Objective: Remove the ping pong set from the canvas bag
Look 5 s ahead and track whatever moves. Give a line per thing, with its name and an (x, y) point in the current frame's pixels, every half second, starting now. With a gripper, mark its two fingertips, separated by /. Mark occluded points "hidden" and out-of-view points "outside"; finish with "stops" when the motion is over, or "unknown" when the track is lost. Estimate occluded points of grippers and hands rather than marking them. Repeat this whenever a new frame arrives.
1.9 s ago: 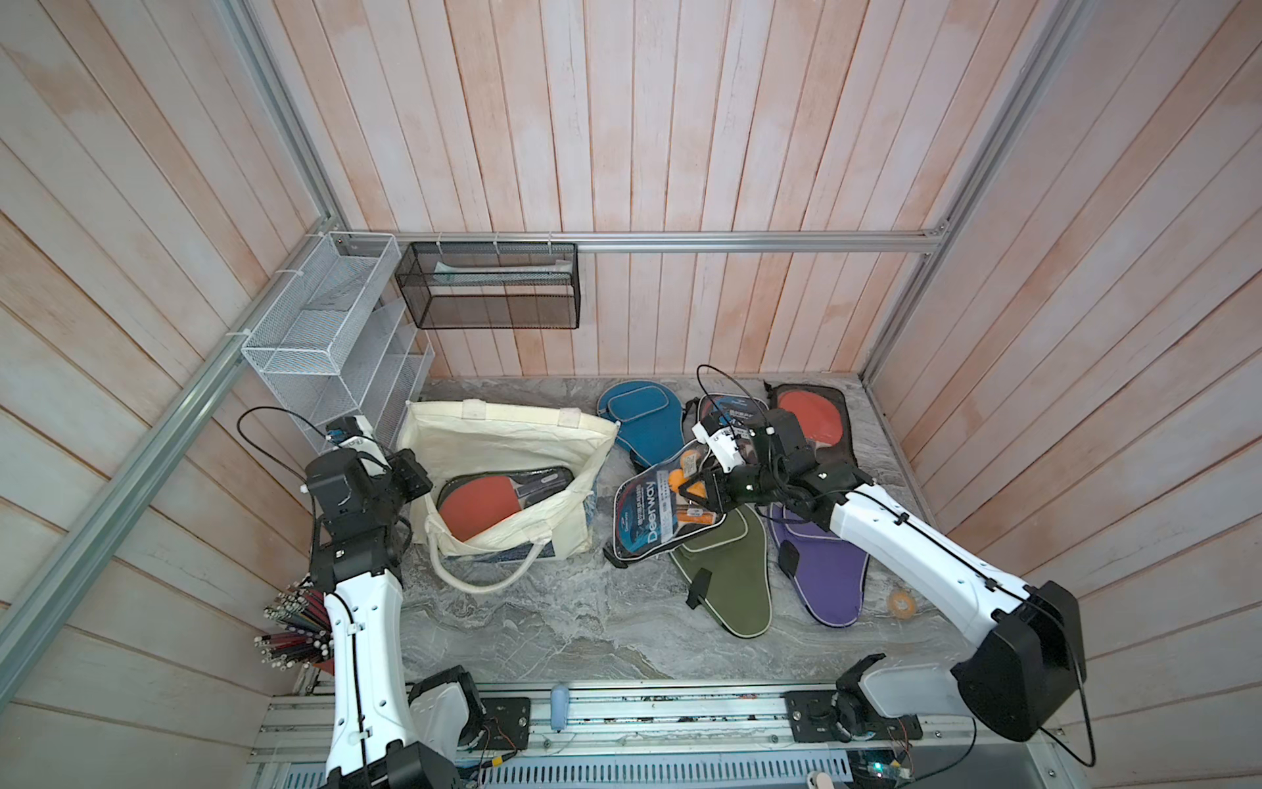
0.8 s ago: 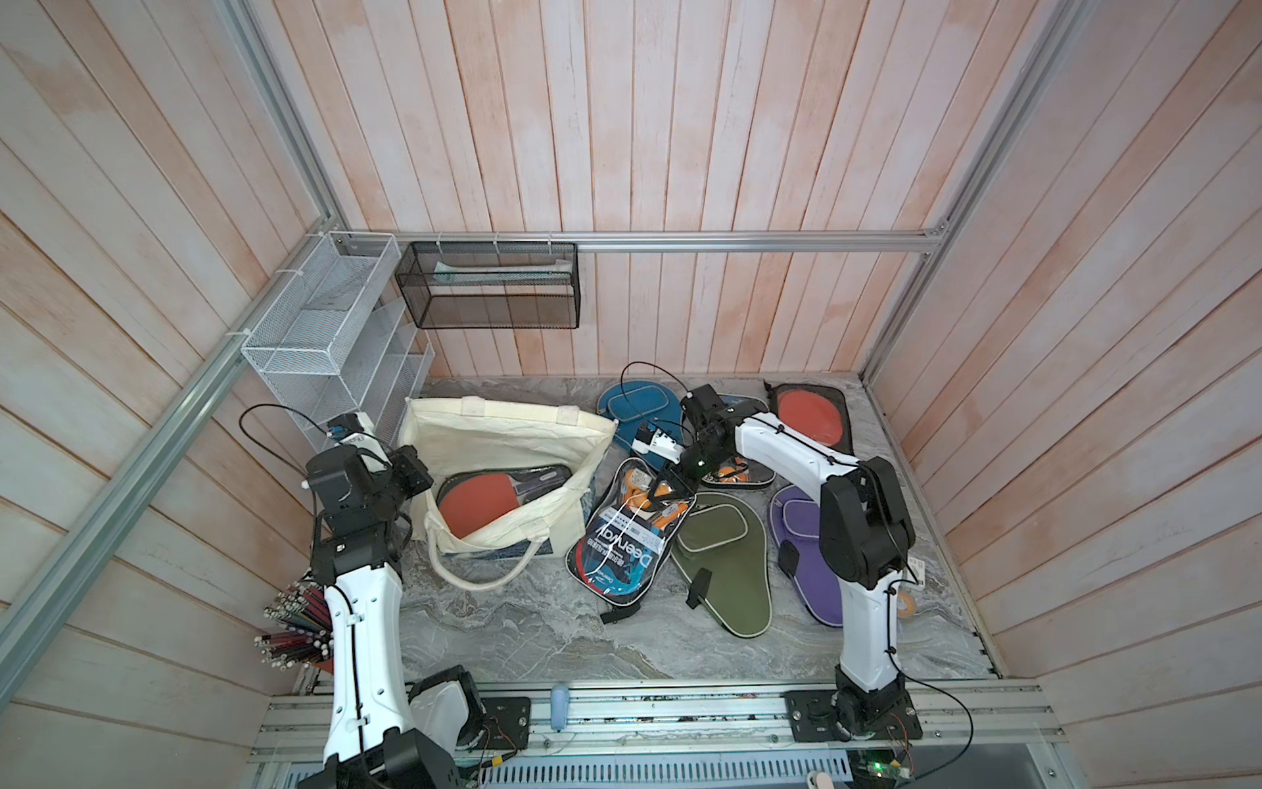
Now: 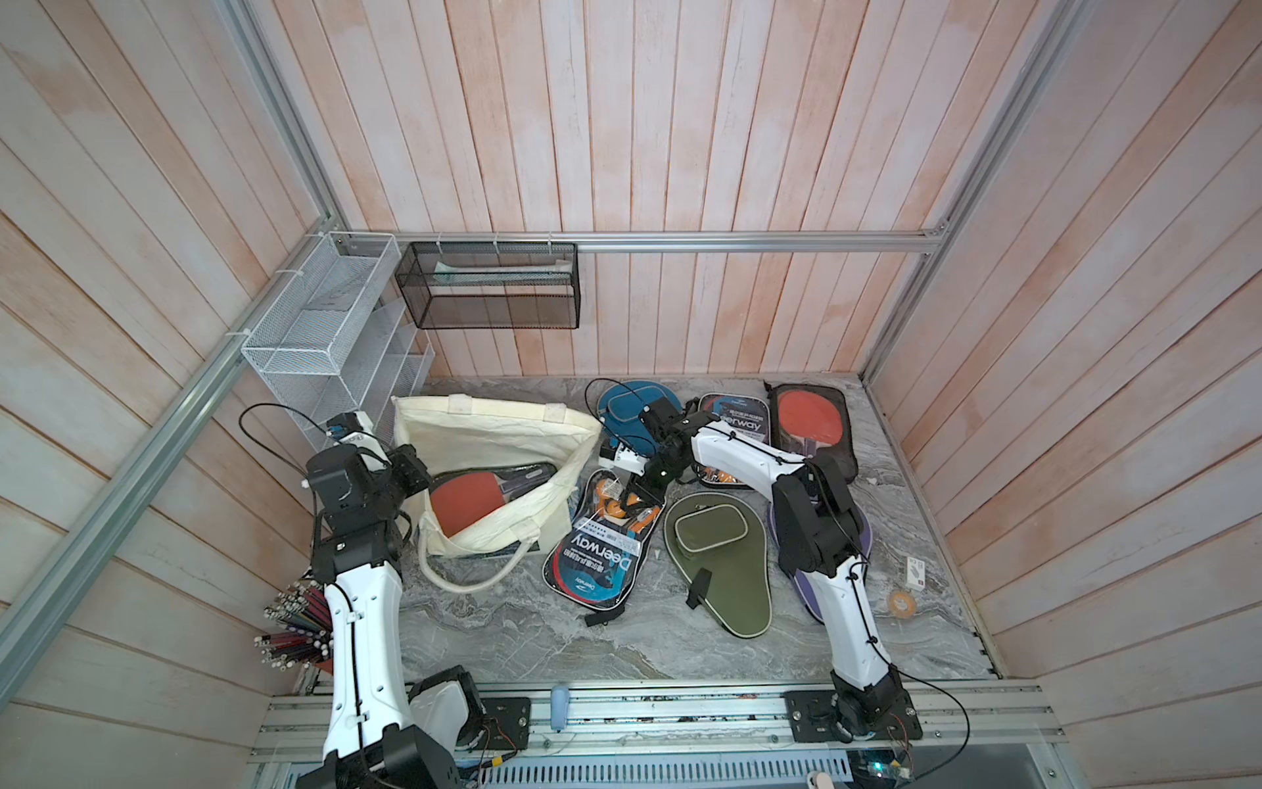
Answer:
cream canvas tote bag: (493, 479) (493, 479) (493, 484) (495, 490) (503, 496) (513, 499) (515, 492) (519, 489) (521, 490) (526, 485) (523, 479)
Deerway set with orange balls: (605, 540) (609, 540) (612, 540) (618, 537) (630, 535) (643, 546) stops
clear case with red paddle: (493, 497) (493, 497) (495, 500) (501, 507) (513, 514) (522, 518) (521, 512) (522, 509) (521, 509) (522, 502) (521, 497)
olive green paddle case: (722, 560) (722, 560) (723, 560) (724, 561) (729, 564) (743, 572) stops
robot's left gripper: (411, 449)/(413, 448) (411, 448)/(413, 448) (414, 452)/(415, 451) (424, 471)/(425, 471) (434, 476)/(435, 476) (434, 470)/(435, 470) (435, 469)/(436, 469) (434, 464)/(436, 463) (442, 466)/(444, 466) (439, 455)/(440, 455) (415, 443)/(439, 437)
robot's right gripper: (623, 508)/(626, 499) (635, 464)/(650, 435) (644, 413)/(670, 373) (494, 434)/(513, 386) (510, 513)/(531, 477) (539, 551)/(563, 514) (538, 503)/(570, 475) (548, 511)/(579, 485) (566, 502)/(567, 502) (552, 502)/(553, 501) (545, 468)/(545, 468)

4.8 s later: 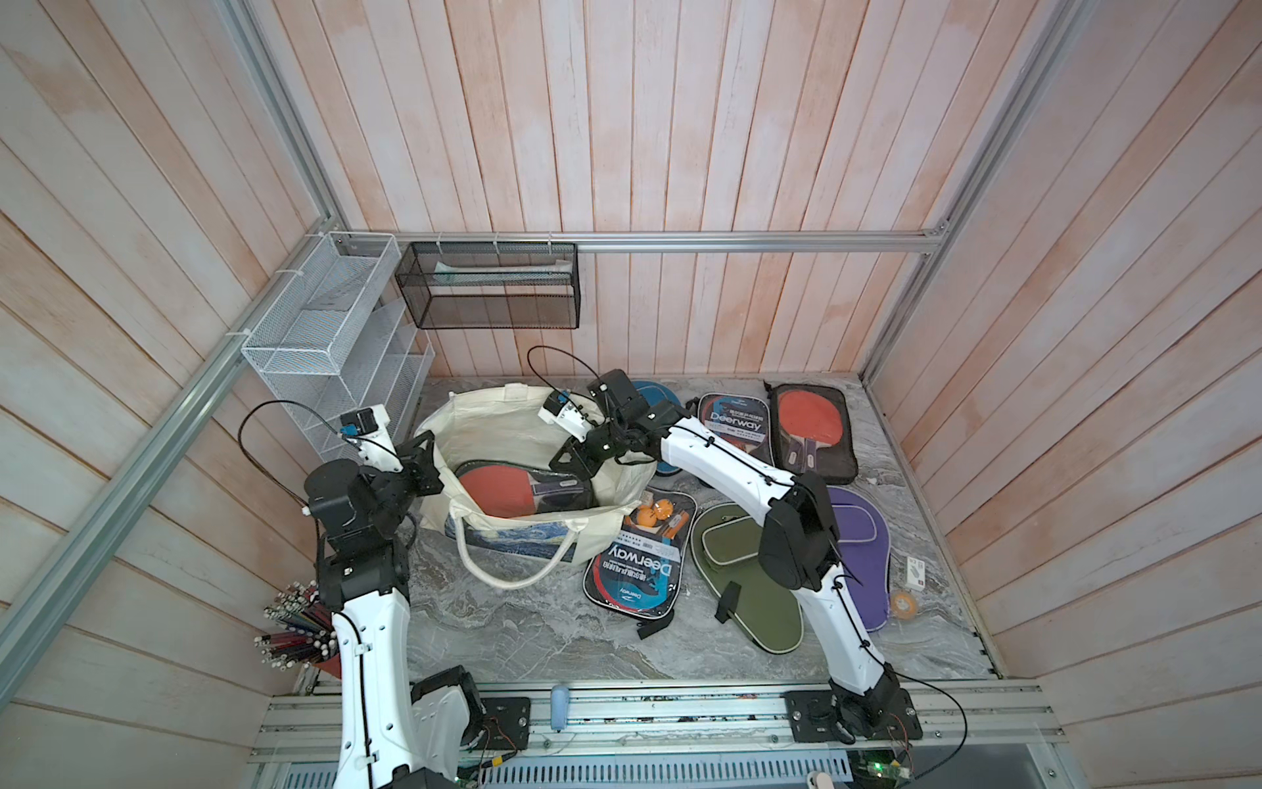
cream canvas tote bag: (530, 475) (511, 483) (507, 492) (514, 495) (544, 484) (550, 481) (555, 480) (551, 489) (544, 485) (558, 436) (546, 460)
clear case with red paddle: (524, 491) (515, 505) (516, 507) (519, 506) (538, 500) (547, 494) (550, 490) (541, 493) (534, 485) (552, 418) (562, 371)
robot's left gripper: (429, 434)/(430, 434) (407, 462)/(456, 445) (422, 524)/(466, 494) (468, 539)/(472, 537) (514, 551)/(517, 550) (519, 547)/(523, 546) (522, 546)/(526, 545) (519, 552)/(523, 551) (510, 532)/(514, 532) (472, 472)/(476, 471) (471, 485)/(475, 484)
robot's right gripper: (551, 467)/(551, 467) (535, 518)/(536, 517) (533, 538)/(533, 538) (529, 533)/(531, 527) (543, 489)/(566, 470) (566, 488)/(597, 464) (563, 498)/(591, 478) (563, 491)/(563, 490) (561, 474)/(562, 474) (591, 402)/(591, 402) (615, 357)/(616, 356)

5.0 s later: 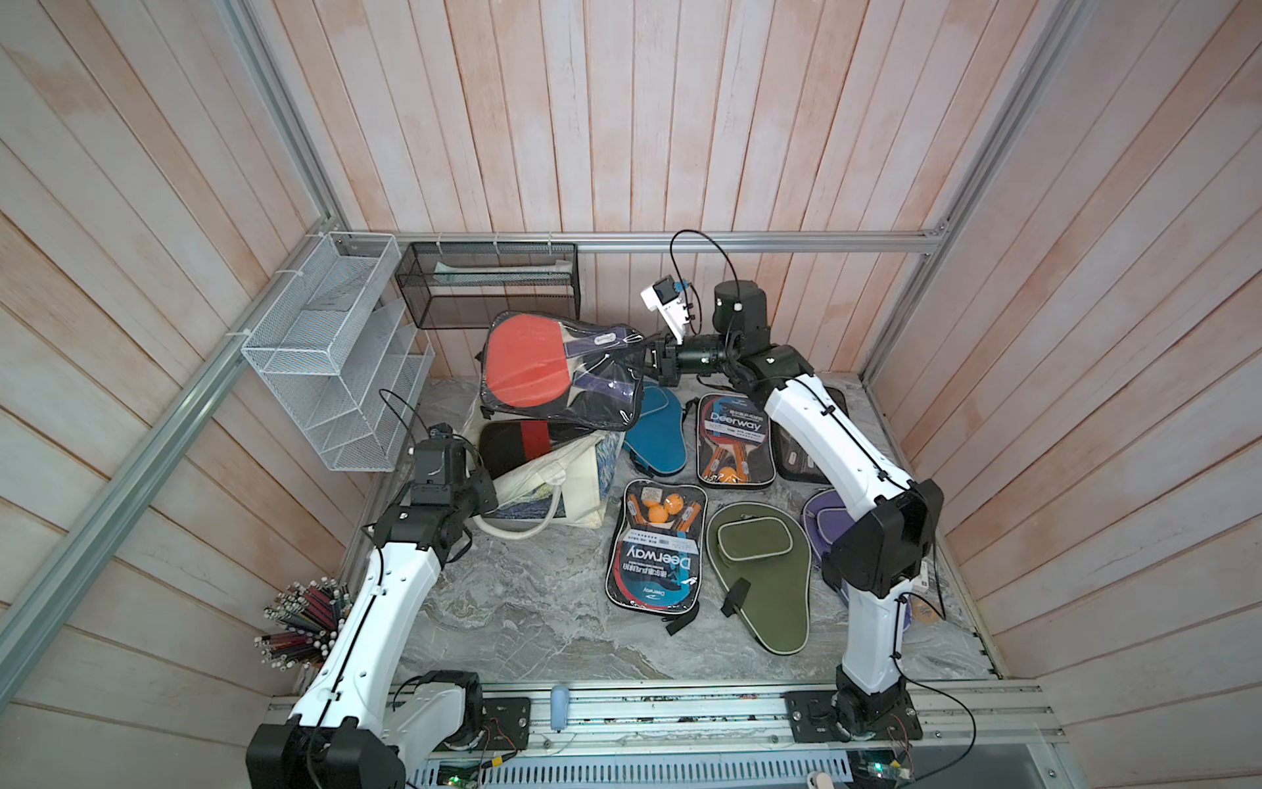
cream canvas tote bag: (546, 460) (518, 451) (492, 466) (482, 477) (481, 479) (491, 479) (517, 493) (531, 511) (519, 518) stops
clear case with red paddle: (562, 371) (652, 369) (683, 393) (615, 424) (566, 428) (564, 436) stops
black and red ping pong set: (540, 448) (516, 469) (489, 489) (481, 503) (481, 505) (489, 503) (510, 503) (523, 508) (518, 515) stops
robot's left gripper: (471, 485)/(475, 484) (435, 467)/(439, 466) (383, 453)/(387, 450) (387, 483)/(391, 480) (391, 481)/(395, 479) (403, 481)/(407, 478) (428, 473)/(432, 472) (444, 466)/(448, 466) (442, 468)/(445, 467) (434, 477)/(438, 476) (433, 476)/(437, 475)
robot's right gripper: (615, 357)/(616, 356) (712, 354)/(713, 353) (735, 400)/(736, 399) (636, 420)/(637, 420) (588, 425)/(589, 425) (588, 436)/(612, 436) (617, 365)/(650, 353) (561, 463)/(574, 422) (540, 525)/(563, 501) (535, 541)/(551, 527) (544, 532)/(545, 531)

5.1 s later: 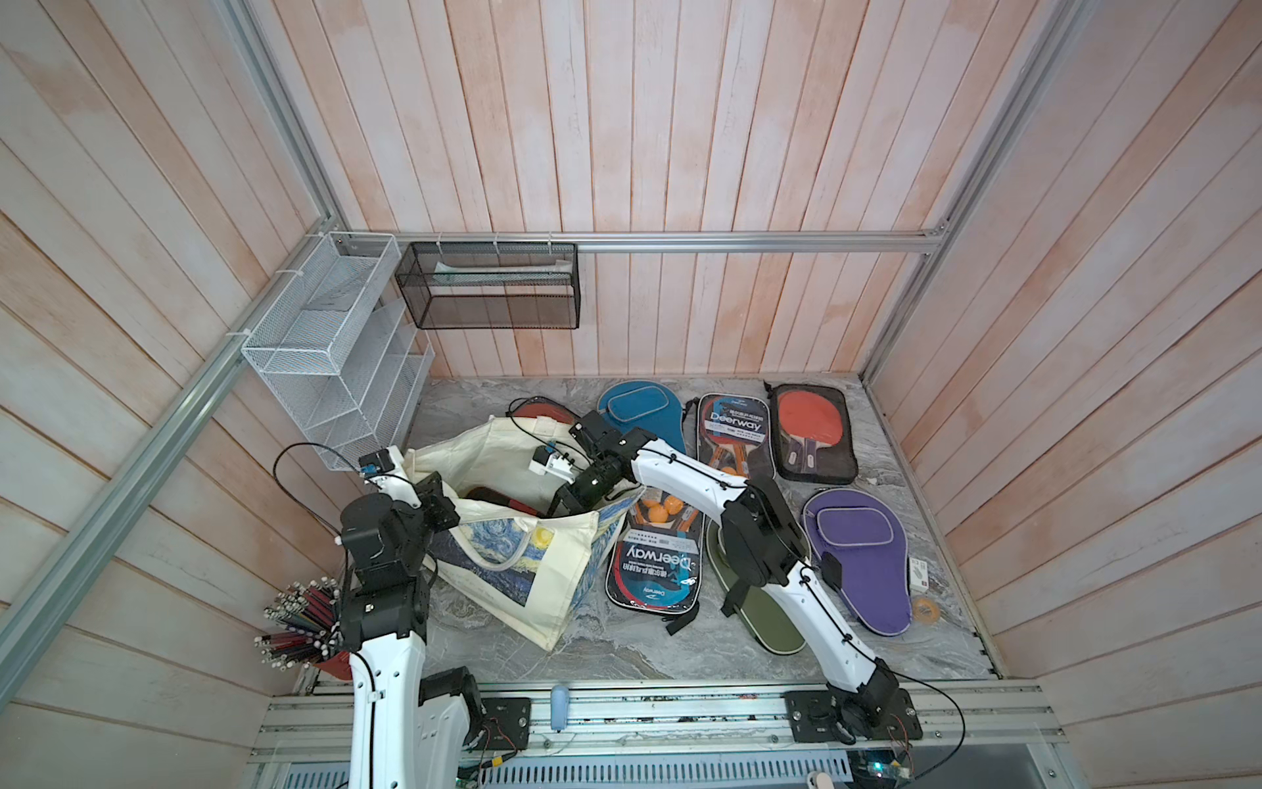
cream canvas tote bag: (519, 525) (525, 466) (523, 438) (517, 450) (509, 469) (503, 460) (509, 464) (501, 396) (501, 394) (497, 402) (491, 404)
black and red ping pong set: (519, 523) (536, 454) (533, 427) (538, 394) (554, 341) (657, 316) (688, 387) (690, 416) (603, 506) (547, 551) (523, 557)
robot's left gripper: (433, 476)/(437, 475) (432, 469)/(436, 468) (431, 467)/(435, 466) (431, 467)/(435, 466) (431, 471)/(434, 470) (419, 449)/(423, 447) (416, 387)/(420, 385) (408, 326)/(413, 326) (408, 313)/(412, 313) stops
robot's right gripper: (546, 523)/(546, 523) (565, 431)/(566, 430) (556, 407)/(556, 406) (557, 392)/(557, 391) (597, 323)/(597, 322) (692, 303)/(693, 302) (719, 367)/(719, 367) (710, 403)/(711, 402) (618, 482)/(618, 481) (564, 514)/(565, 514) (539, 516)/(540, 515)

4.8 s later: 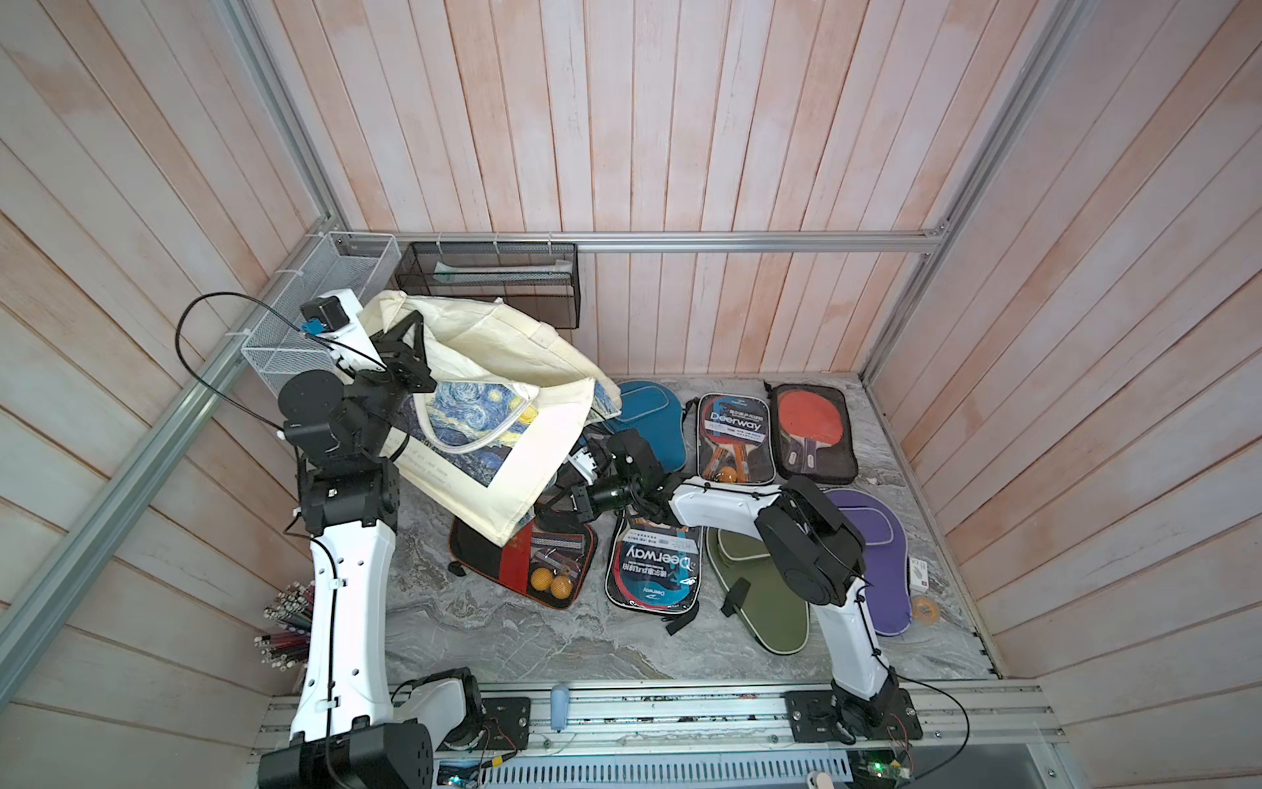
cream canvas tote bag: (491, 404) (491, 404) (499, 406) (501, 424) (504, 431) (523, 414) (534, 403) (520, 425) (506, 447) (498, 453) (501, 436)
robot's left gripper: (413, 314)/(417, 314) (416, 316)/(421, 316) (419, 320)/(423, 320) (435, 337)/(439, 337) (446, 346)/(450, 346) (399, 353)/(460, 356) (401, 412)/(464, 412) (418, 434)/(476, 432) (424, 452)/(477, 441) (410, 421)/(458, 395) (452, 429)/(454, 428)
robot's right gripper: (542, 511)/(542, 511) (539, 515)/(552, 507) (629, 447)/(648, 428) (618, 382)/(633, 334) (542, 459)/(546, 435) (562, 397)/(562, 396) (577, 365)/(578, 364) (500, 409)/(501, 408) (514, 421)/(515, 420) (520, 432)/(520, 431) (504, 443)/(504, 442)

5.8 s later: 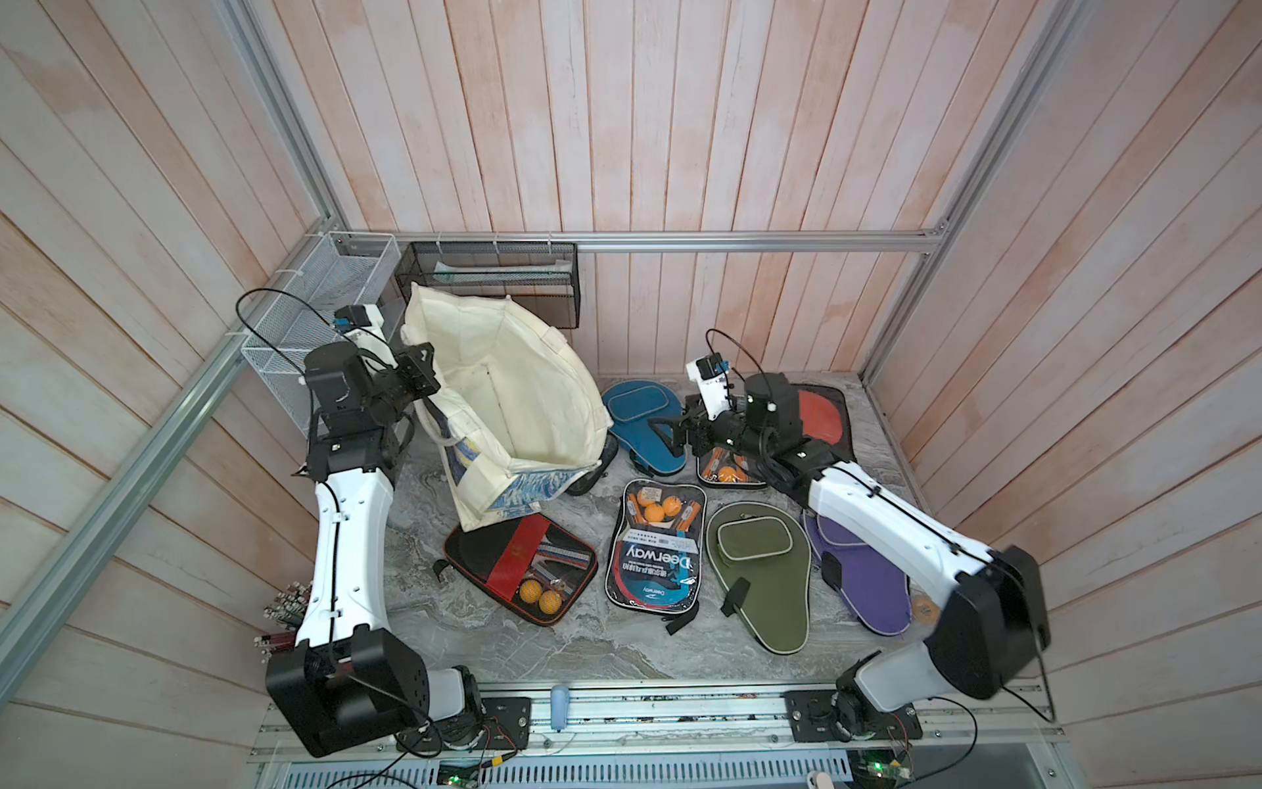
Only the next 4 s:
clear case with red paddle: (560, 444) (560, 444) (556, 444) (578, 442) (600, 440) (616, 438) (611, 440) (606, 442) (593, 443)
blue paddle case: (643, 424) (643, 424) (643, 424) (653, 422) (663, 420) stops
robot's left gripper: (427, 348)/(429, 347) (427, 345)/(428, 344) (424, 345)/(426, 345) (425, 345)/(426, 345) (425, 345)/(426, 345) (413, 343)/(444, 332) (402, 330)/(439, 317) (392, 359)/(439, 350) (424, 392)/(470, 384)
robot's right gripper: (650, 421)/(686, 400) (604, 435)/(631, 432) (595, 455)/(614, 456) (601, 451)/(602, 451) (651, 457)/(652, 457) (643, 447)/(666, 452) (639, 417)/(668, 416) (627, 444)/(654, 442) (602, 465)/(631, 459)

